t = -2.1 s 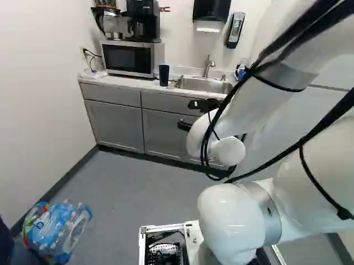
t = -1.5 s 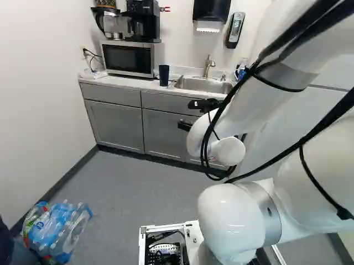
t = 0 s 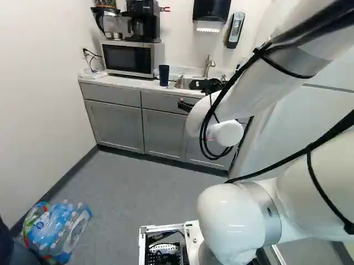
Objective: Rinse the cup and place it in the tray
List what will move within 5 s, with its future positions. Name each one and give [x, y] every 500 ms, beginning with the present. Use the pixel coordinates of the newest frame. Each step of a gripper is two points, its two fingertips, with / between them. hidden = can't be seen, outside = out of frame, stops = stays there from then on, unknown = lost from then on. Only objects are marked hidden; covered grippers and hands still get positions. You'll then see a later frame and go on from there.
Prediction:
black robot gripper: [181, 100]/[210, 104] [181, 93]/[211, 97] [181, 88]/[211, 91] [181, 82]/[211, 85] [181, 77]/[211, 79] [181, 72]/[212, 74] [182, 67]/[212, 70] [182, 62]/[212, 65] [182, 58]/[213, 60] [182, 53]/[213, 55] [182, 48]/[213, 50]

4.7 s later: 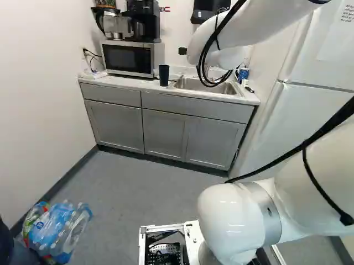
black robot gripper: [182, 51]/[213, 53] [183, 46]/[213, 49] [183, 44]/[214, 46] [183, 41]/[214, 43] stops

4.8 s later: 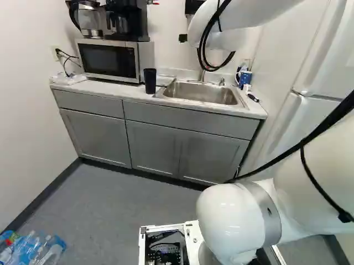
metal faucet handle: [204, 59] [209, 59] [213, 60] [216, 60] stops
black robot gripper: [183, 39]/[214, 41] [183, 39]/[214, 41] [183, 39]/[214, 41] [183, 39]/[214, 41] [183, 39]/[214, 41] [184, 39]/[214, 42] [185, 40]/[214, 42] [187, 41]/[214, 43] [190, 48]/[216, 50] [194, 54]/[218, 56] [197, 59]/[221, 61]

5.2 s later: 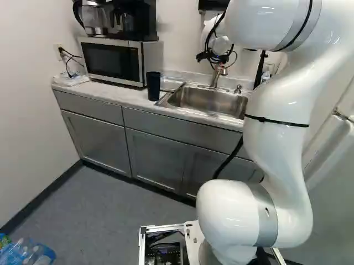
black robot gripper: [199, 60]/[222, 62] [198, 59]/[221, 61] [198, 58]/[220, 60] [197, 56]/[220, 58] [198, 55]/[221, 57] [201, 56]/[224, 58] [206, 57]/[230, 59] [210, 58]/[235, 60] [213, 61]/[239, 63] [216, 68]/[242, 70] [217, 75]/[243, 77]

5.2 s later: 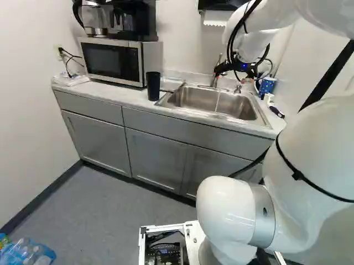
black robot gripper: [216, 77]/[243, 79] [216, 85]/[244, 86] [215, 87]/[243, 88] [207, 87]/[235, 88] [198, 87]/[226, 87] [189, 87]/[216, 87] [179, 87]/[206, 87] [169, 86]/[196, 86] [160, 86]/[186, 85] [151, 87]/[176, 85] [144, 85]/[169, 83]

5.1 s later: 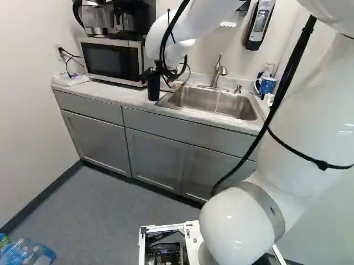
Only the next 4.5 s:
black robot gripper: [143, 84]/[168, 83] [142, 82]/[166, 82] [142, 82]/[167, 83] [142, 81]/[167, 83] [141, 81]/[166, 82] [141, 81]/[165, 82] [141, 82]/[165, 84] [141, 83]/[165, 85] [141, 85]/[164, 87] [144, 87]/[162, 89]

